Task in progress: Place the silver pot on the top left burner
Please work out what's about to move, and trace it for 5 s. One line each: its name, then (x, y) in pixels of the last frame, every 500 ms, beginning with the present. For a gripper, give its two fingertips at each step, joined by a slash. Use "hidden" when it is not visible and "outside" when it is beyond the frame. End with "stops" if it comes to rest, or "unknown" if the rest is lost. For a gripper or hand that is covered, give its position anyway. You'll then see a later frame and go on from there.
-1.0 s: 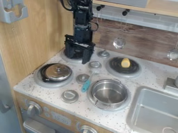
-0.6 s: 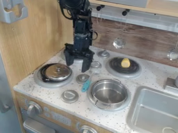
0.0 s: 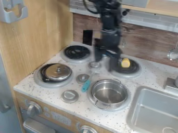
silver pot: (109, 94) (109, 94) (109, 94) (111, 94) (114, 95) (114, 94) (116, 89) (106, 78) (88, 62) (72, 51) (73, 45)
black robot gripper: (97, 61)/(112, 71) (120, 77)/(134, 89) (118, 94)/(133, 107) (118, 103)/(129, 113) (120, 107)/(127, 113) (122, 104)/(126, 107) (124, 93)/(127, 96) (112, 81)/(115, 84) (94, 67)/(97, 70) (78, 54)/(81, 57) (76, 49)/(79, 51)

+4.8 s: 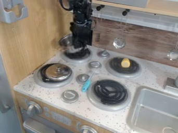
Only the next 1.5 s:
silver pot: (71, 44) (75, 47) (77, 49) (77, 50)
black robot gripper: (75, 48)/(79, 50) (77, 51)/(81, 53) (78, 53)/(81, 55) (76, 54)/(79, 57)

